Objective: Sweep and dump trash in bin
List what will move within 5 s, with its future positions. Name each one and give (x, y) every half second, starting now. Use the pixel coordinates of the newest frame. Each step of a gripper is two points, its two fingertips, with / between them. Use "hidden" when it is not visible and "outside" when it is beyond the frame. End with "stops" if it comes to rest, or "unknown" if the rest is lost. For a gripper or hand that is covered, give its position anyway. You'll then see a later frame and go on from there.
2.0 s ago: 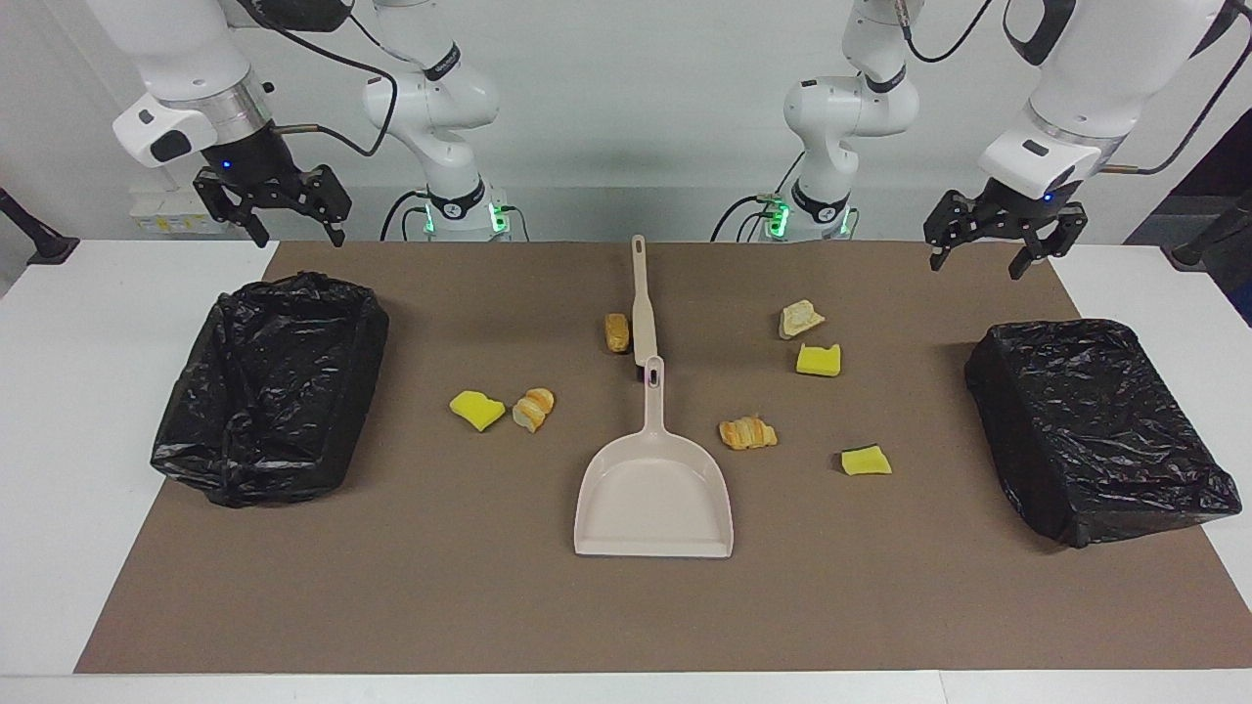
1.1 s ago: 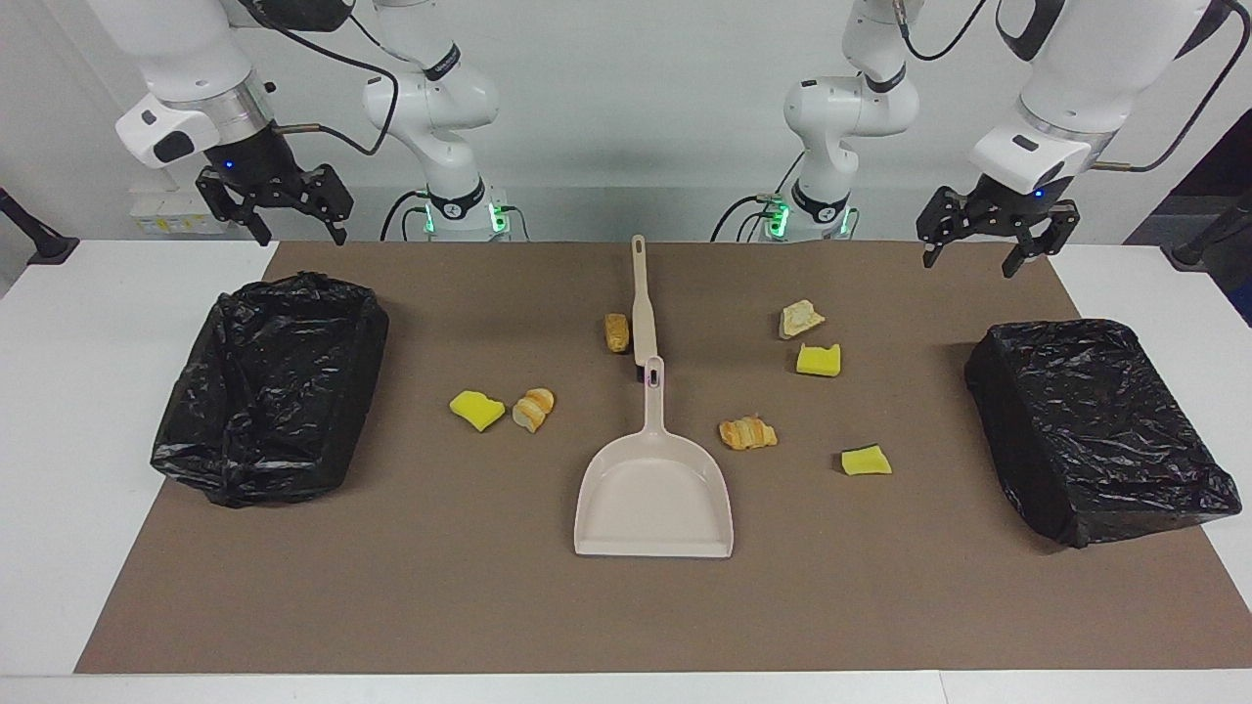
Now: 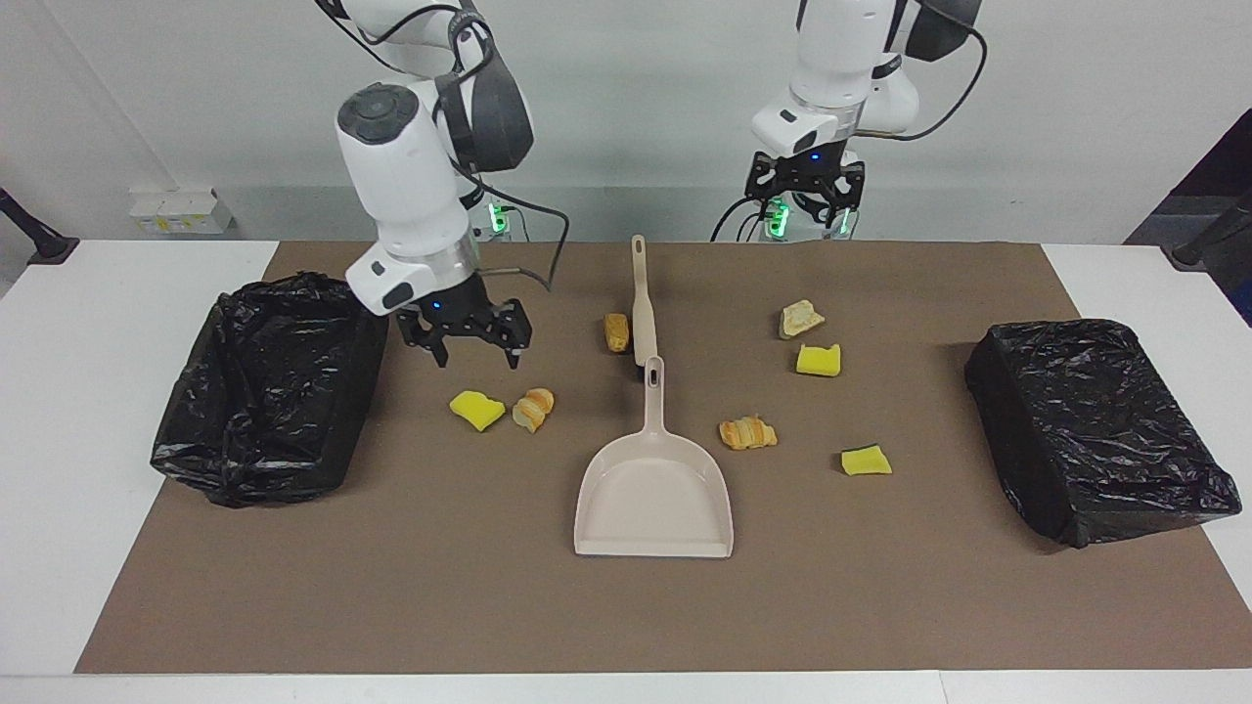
beige dustpan: (653, 481) (653, 481) (653, 481) (651, 482) (635, 486) (582, 489) (554, 469) (582, 422) (607, 395) (639, 391) (648, 387)
beige hand brush: (642, 313) (642, 313) (642, 313) (642, 313) (641, 313) (653, 317) (725, 338) (852, 378) (927, 420) (935, 451) (867, 435)
yellow sponge: (865, 460) (865, 460) (865, 460) (865, 460) (865, 460) (865, 460) (865, 460) (865, 460) (865, 460) (861, 458) (830, 445)
small brown bread roll: (616, 332) (616, 332) hidden hidden hidden hidden (589, 319) (589, 319) (589, 319) hidden hidden
robot's left gripper: (762, 216)/(822, 223) (684, 206)/(737, 212) (638, 244)/(686, 250) (625, 266)/(671, 275) (629, 272)/(658, 278) (645, 274)/(657, 277) (715, 283)/(729, 283) (824, 319)/(839, 318) (927, 374)/(943, 374) (921, 396)/(937, 397) (866, 383)/(881, 386)
robot's right gripper: (455, 367)/(519, 369) (567, 403)/(626, 407) (633, 405)/(688, 408) (643, 414)/(671, 415) (634, 416)/(652, 417) (558, 421)/(578, 417) (485, 405)/(504, 394) (504, 388)/(513, 371) (549, 378)/(551, 361) (575, 381)/(578, 365) (588, 375)/(590, 359)

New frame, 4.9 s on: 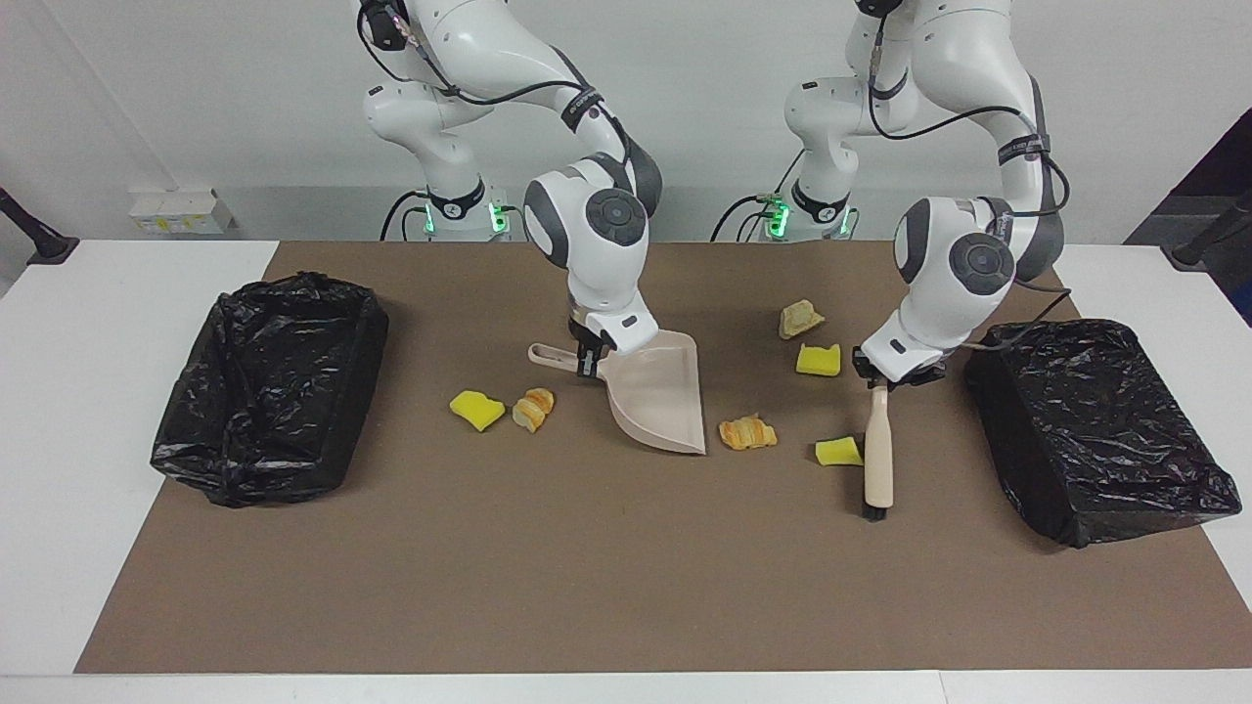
beige hand brush: (878, 438) (782, 412) (731, 372) (719, 359) (767, 329) (829, 300) (839, 302) (812, 339) (754, 360) (712, 351) (723, 329)
yellow sponge: (839, 452) (762, 399) (715, 357) (717, 359) (724, 367) (726, 366) (726, 366) (726, 366) (705, 366) (679, 369) (671, 373)
yellow and green sponge: (818, 360) (818, 360) (818, 360) (818, 360) (818, 360) (818, 360) (818, 360) (788, 379) (741, 399) (716, 409) (735, 409)
striped croissant: (747, 432) (732, 417) (699, 384) (675, 365) (672, 362) (671, 360) (671, 360) (671, 360) (664, 362) (654, 364) (651, 364)
pale bread piece: (800, 319) hidden (800, 319) (800, 319) (800, 319) (800, 319) (800, 319) (773, 333) (750, 342) stops
robot's left gripper: (874, 385)/(890, 387) (794, 357)/(808, 362) (742, 319)/(756, 323) (712, 306)/(726, 308) (743, 273)/(757, 269) (788, 257)/(800, 249) (799, 269)/(809, 261) (777, 302)/(787, 295) (722, 325)/(735, 322) (676, 305)/(690, 305) (703, 279)/(717, 277)

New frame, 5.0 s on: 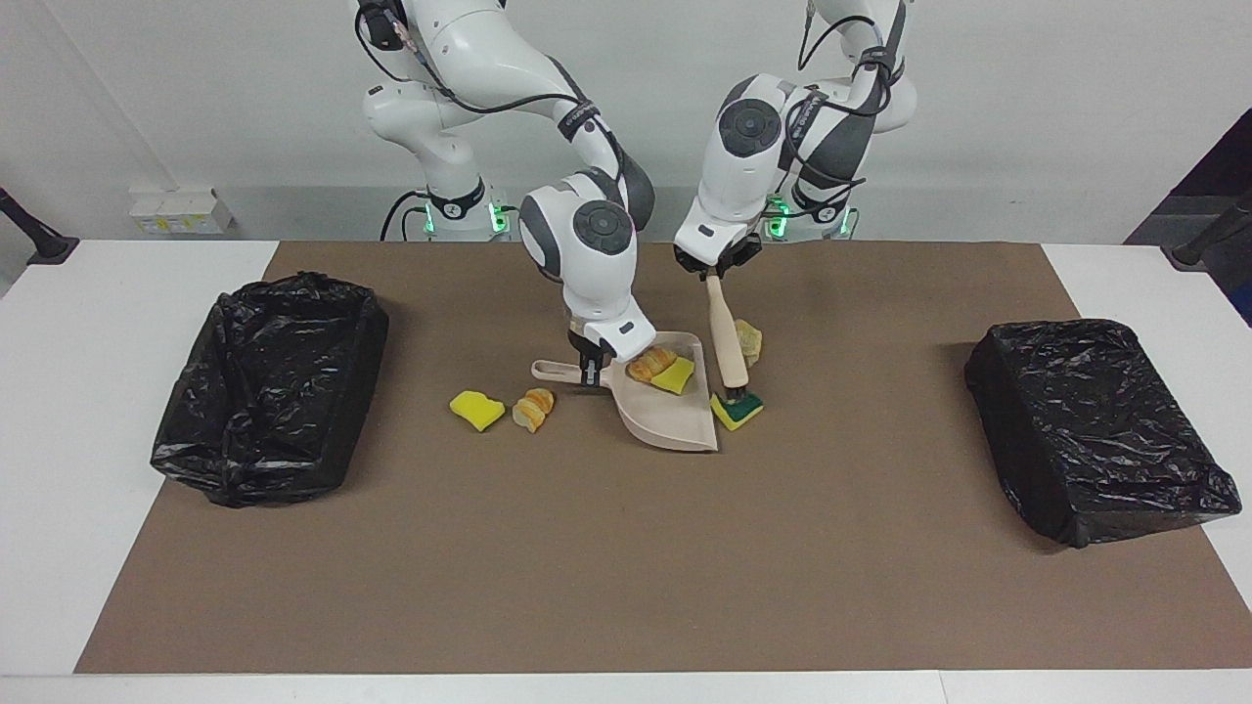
beige dustpan: (653, 389) (653, 389) (653, 389) (650, 389) (649, 389) (646, 378) (636, 372) stops
beige hand brush: (724, 329) (784, 361) (764, 369) (721, 340) (733, 322) (801, 292) (804, 310) (763, 331) (727, 345) (713, 350) (731, 338)
yellow sponge: (671, 374) (671, 374) (671, 374) (669, 382) (673, 407) (669, 395) (660, 389) stops
yellow and green sponge: (736, 409) (736, 409) (726, 409) (680, 393) (665, 381) (661, 372) (652, 364) stops
pale bread piece: (743, 344) (743, 344) (743, 344) (730, 333) (730, 334) (730, 334) (730, 334) (718, 336) (687, 339) (675, 341) (676, 348)
robot's left gripper: (705, 278)/(719, 276) (765, 308)/(779, 307) (763, 320)/(777, 322) (709, 281)/(724, 284) (731, 269)/(745, 270) (769, 249)/(782, 243) (757, 279)/(766, 271) (719, 302)/(728, 294) (686, 303)/(697, 298) (668, 306)/(680, 302) (719, 284)/(732, 282)

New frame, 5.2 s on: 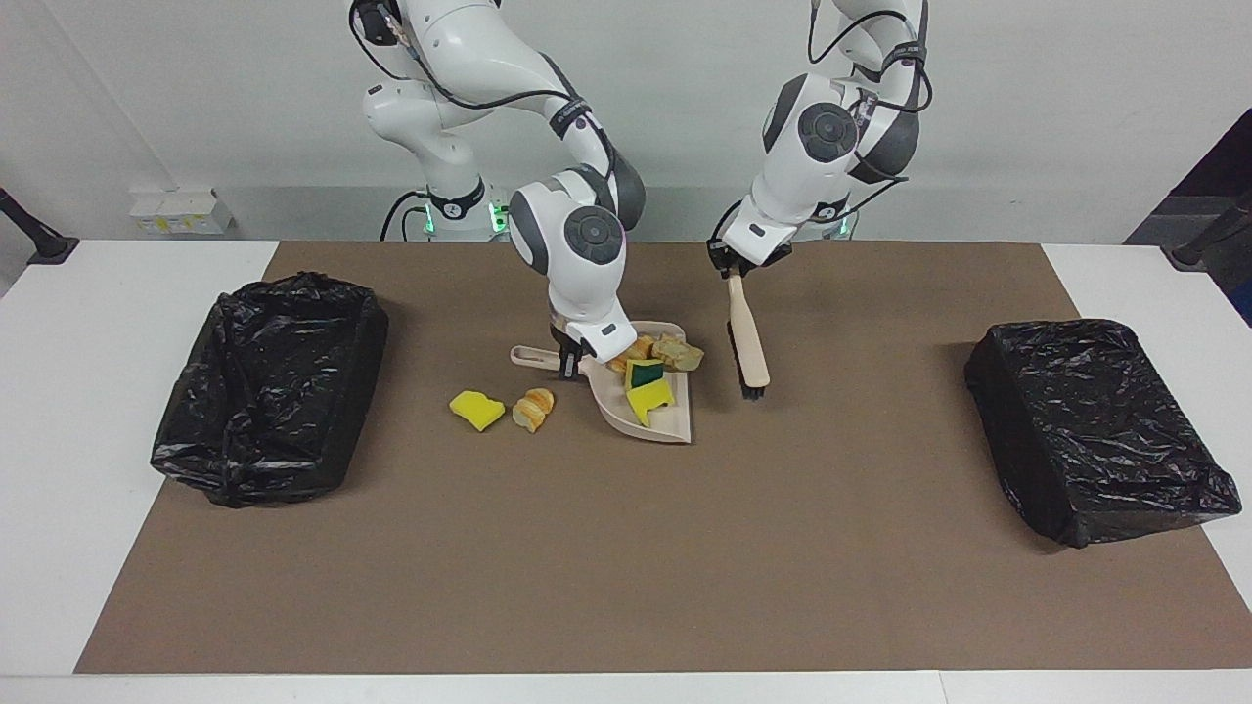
beige dustpan: (628, 381) (626, 385) (557, 380) (403, 344) (265, 323) (185, 336) (187, 343) (175, 326) (246, 318) (346, 303) (488, 365)
beige hand brush: (745, 329) (740, 304) (712, 289) (683, 282) stops
yellow sponge: (650, 401) (642, 408) (555, 406) (384, 376) (245, 348) (174, 360) (221, 383) (272, 396) stops
yellow and green sponge: (644, 374) (642, 379) (559, 374) (390, 344) (250, 320) (180, 331) (228, 357) (287, 372) stops
striped croissant: (630, 354) (634, 354) (571, 348) (419, 314) (283, 295) (206, 307) (250, 332) (307, 351) stops
pale bread piece: (677, 352) (681, 358) (607, 353) (435, 327) (296, 315) (231, 337) (276, 366) (319, 387) stops
robot's left gripper: (725, 276)/(739, 275) (724, 255)/(737, 255) (696, 242)/(710, 242) (673, 241)/(685, 241) (672, 243)/(685, 243) (660, 243)/(698, 245) (752, 254)/(808, 263) (913, 233)/(982, 244) (930, 241)/(1002, 252) stops
robot's right gripper: (568, 374)/(570, 358) (559, 379)/(563, 363) (484, 376)/(492, 358) (320, 345)/(329, 326) (161, 311)/(171, 294) (69, 307)/(80, 289) (123, 335)/(131, 316) (80, 302)/(89, 283) (89, 266)/(98, 245) (227, 234)/(241, 218) (443, 306)/(463, 296)

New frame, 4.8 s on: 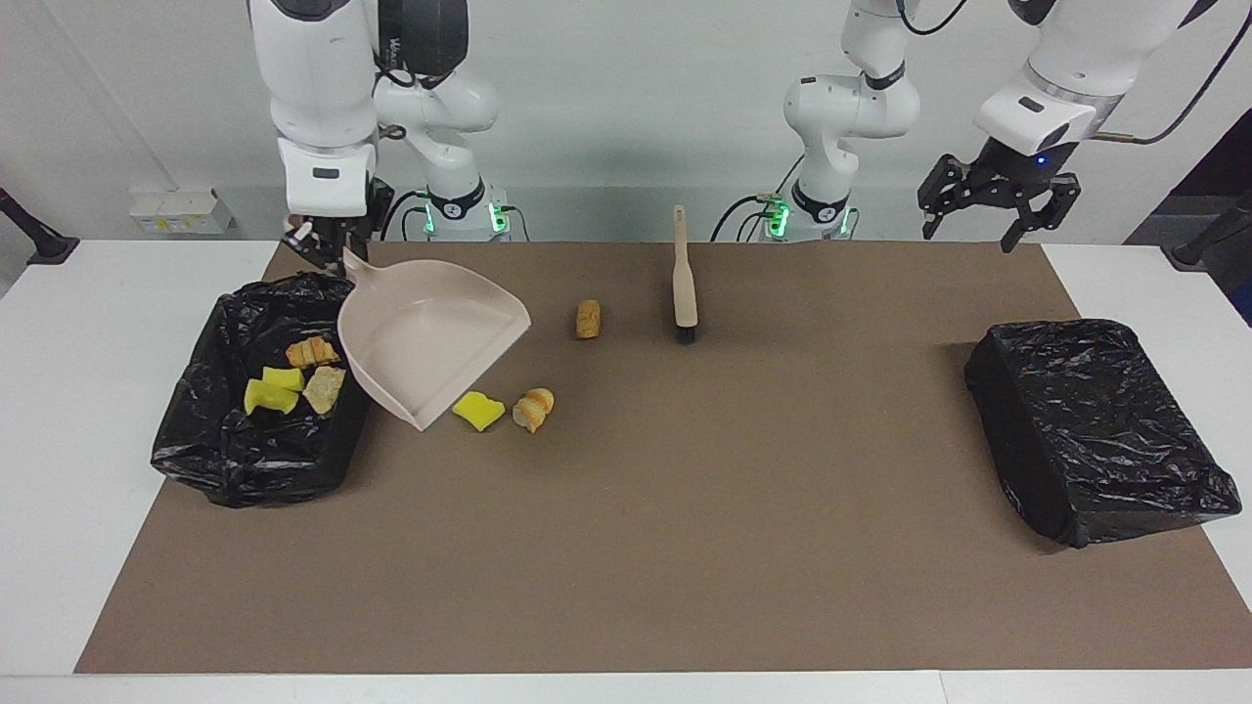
beige dustpan: (421, 332) (556, 389) (673, 430) (693, 443) stops
beige hand brush: (685, 282) (685, 282) (685, 282) (685, 282) (685, 282) (685, 282) (685, 282) (685, 282) (684, 281) (675, 278) (612, 261)
robot's left gripper: (932, 235)/(1005, 246) (933, 235)/(1005, 246) (933, 235)/(1005, 246) (936, 235)/(1008, 245) (935, 235)/(1007, 245) (934, 235)/(1007, 245) (929, 234)/(1002, 245) (928, 234)/(1000, 245) (926, 234)/(998, 245) (918, 233)/(990, 246) (906, 237)/(978, 251)
robot's right gripper: (344, 275)/(362, 261) (563, 337)/(583, 331) (668, 364)/(687, 364) (684, 381)/(702, 381) (663, 365)/(712, 362) (641, 272)/(695, 269) (648, 238)/(695, 234) (655, 245)/(698, 241) (670, 242)/(692, 240) (665, 237)/(678, 237) (613, 215)/(626, 216)

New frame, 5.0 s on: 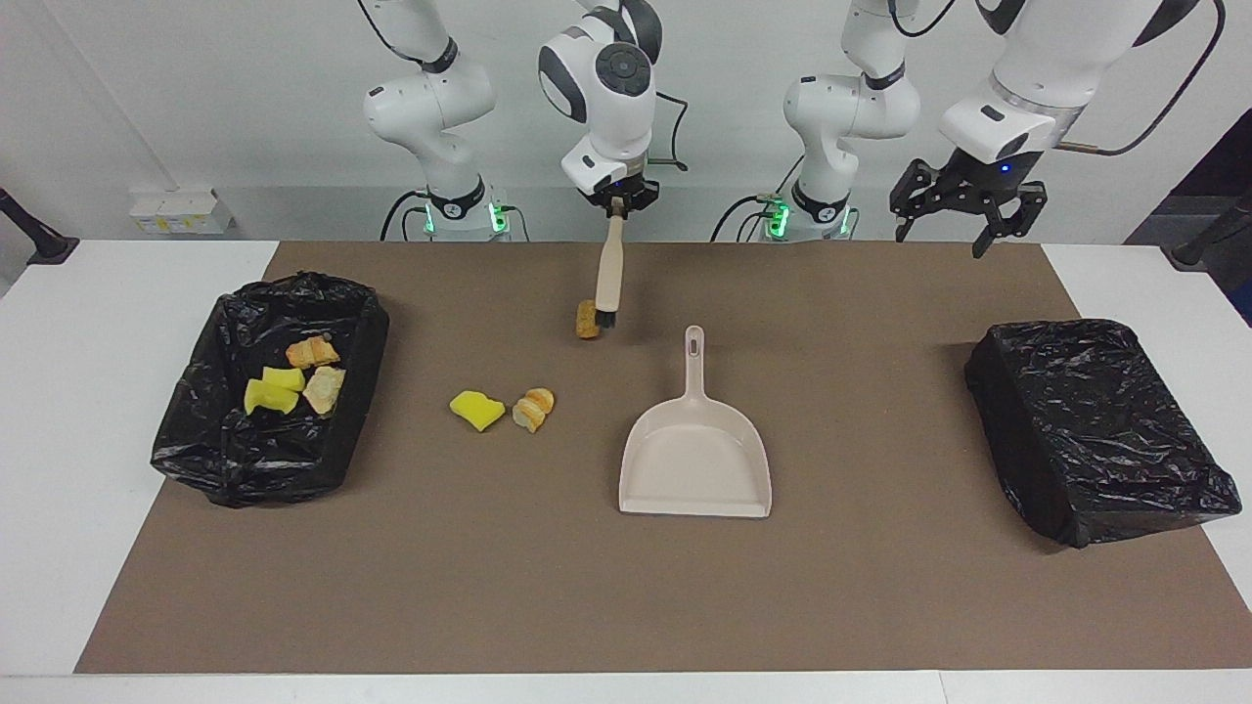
beige dustpan: (694, 446) (694, 446) (694, 446) (694, 446) (694, 448) (694, 450) (710, 446) (739, 437) (734, 408) (740, 386) (735, 376)
beige hand brush: (610, 260) (508, 328) (455, 372) (477, 380) (491, 374) (479, 368) (490, 369) (520, 375) (556, 370) (578, 365) (623, 360)
yellow sponge: (475, 409) (475, 409) (478, 409) (512, 410) (534, 412) (537, 415) (541, 417) (547, 418) (581, 408) (604, 402) (653, 401)
striped croissant: (532, 409) (532, 409) (532, 409) (552, 405) (566, 403) (569, 403) (572, 403) (573, 403) (600, 387) (614, 377) (648, 365)
robot's left gripper: (905, 238)/(977, 251) (882, 241)/(953, 256) (783, 266)/(847, 279) (694, 315)/(750, 324) (667, 367)/(718, 375) (686, 375)/(705, 378) (729, 377)/(748, 381) (786, 364)/(803, 374) (785, 348)/(798, 360) (807, 342)/(815, 357) (801, 337)/(808, 351)
robot's right gripper: (612, 215)/(625, 217) (508, 273)/(523, 274) (405, 331)/(420, 328) (457, 332)/(471, 329) (494, 325)/(508, 323) (467, 314)/(482, 313) (461, 317)/(476, 315) (511, 325)/(525, 325) (547, 322)/(561, 321) (573, 315)/(587, 314) (604, 317)/(617, 315)

